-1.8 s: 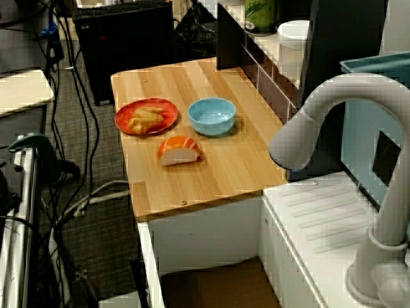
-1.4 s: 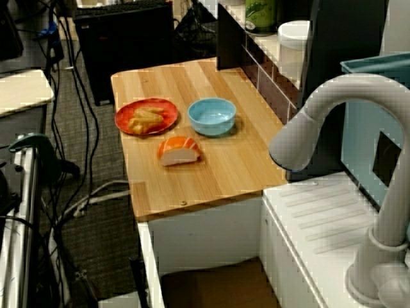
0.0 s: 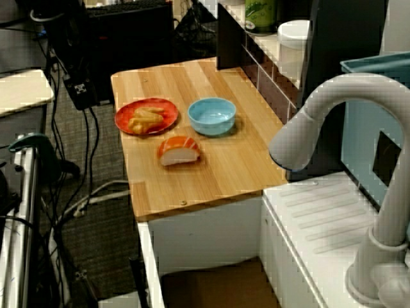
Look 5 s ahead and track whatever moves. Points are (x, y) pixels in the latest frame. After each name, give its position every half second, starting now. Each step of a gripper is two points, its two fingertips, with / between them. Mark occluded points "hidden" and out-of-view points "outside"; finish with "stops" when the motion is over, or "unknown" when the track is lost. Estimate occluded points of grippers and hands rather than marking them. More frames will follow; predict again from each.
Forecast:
black robot gripper: (83, 92)/(86, 108) (83, 94)/(86, 111) (82, 97)/(85, 114) (103, 108)/(107, 126) (124, 119)/(130, 137) (146, 129)/(152, 149) (150, 131)/(157, 151) (151, 131)/(157, 151) (151, 131)/(158, 151) (156, 136)/(162, 157) (165, 146)/(172, 167)

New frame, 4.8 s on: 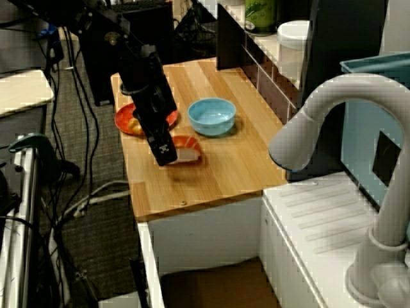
toy salmon sushi: (180, 150) (181, 150) (181, 148) (170, 132) (176, 103) (202, 88) (207, 90) (206, 94) (213, 100) (220, 107) (222, 109)
black robot gripper: (161, 143)/(168, 164) (168, 148)/(176, 167) (167, 146)/(172, 160) (159, 131)/(164, 145) (163, 103)/(168, 116) (190, 89)/(198, 101) (195, 92)/(204, 103) (193, 95)/(203, 106) (180, 95)/(196, 107) (151, 90)/(169, 103) (121, 81)/(135, 94)

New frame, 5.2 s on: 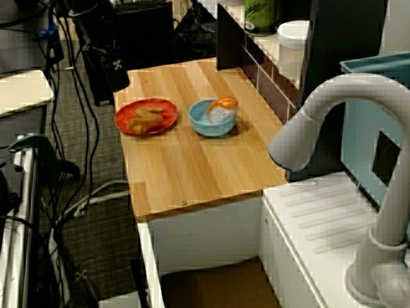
black robot gripper: (108, 78)/(121, 90) (105, 87)/(122, 99) (107, 96)/(132, 103) (109, 105)/(141, 108) (110, 110)/(142, 110) (115, 110)/(147, 107) (122, 112)/(154, 107) (127, 118)/(160, 113) (129, 122)/(162, 118) (128, 125)/(161, 121) (129, 124)/(159, 121)

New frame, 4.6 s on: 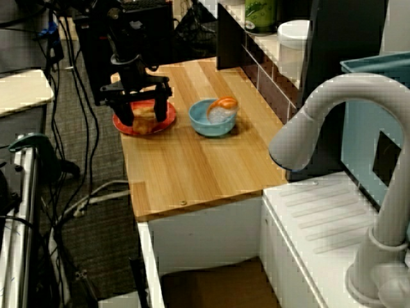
black robot gripper: (127, 125)/(161, 121) (129, 124)/(158, 121) (130, 124)/(156, 121) (127, 123)/(154, 120) (124, 114)/(150, 109) (119, 111)/(151, 106) (123, 113)/(155, 108) (127, 120)/(160, 116) (127, 126)/(161, 123) (129, 129)/(158, 127) (131, 130)/(155, 128)

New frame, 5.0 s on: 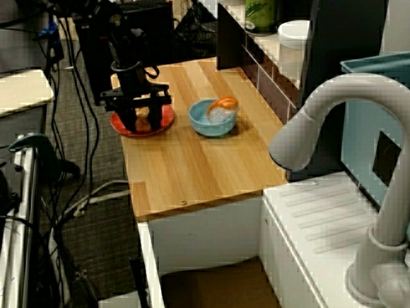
toy chicken wing: (142, 120) (142, 108) (148, 104) (164, 109) (180, 127) (187, 148) (188, 158) (188, 156) stops
black robot gripper: (131, 130)/(155, 128) (131, 120)/(155, 118) (137, 115)/(160, 116) (152, 120)/(172, 127) (165, 138)/(181, 147) (171, 156)/(185, 168) (169, 161)/(185, 177) (159, 143)/(180, 162) (142, 106)/(163, 120) (134, 98)/(159, 108) (137, 105)/(168, 111)

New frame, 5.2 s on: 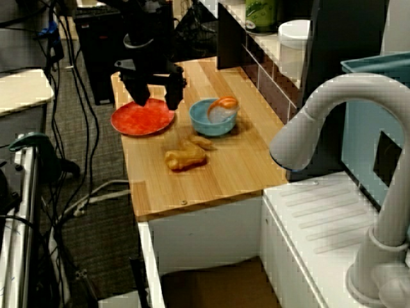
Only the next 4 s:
toy salmon sushi: (222, 110) (222, 110) (222, 110) (222, 110) (222, 110) (222, 110) (218, 112) (212, 112) (207, 110)
light blue bowl: (213, 117) (213, 117) (213, 117) (213, 117) (213, 117) (213, 117) (208, 118) (202, 119) (198, 117)
black robot gripper: (141, 105)/(172, 110) (156, 104)/(188, 108) (163, 109)/(195, 113) (165, 112)/(197, 115) (166, 113)/(198, 115) (166, 116)/(198, 118) (169, 118)/(192, 119) (172, 119)/(185, 120) (171, 117)/(180, 118)

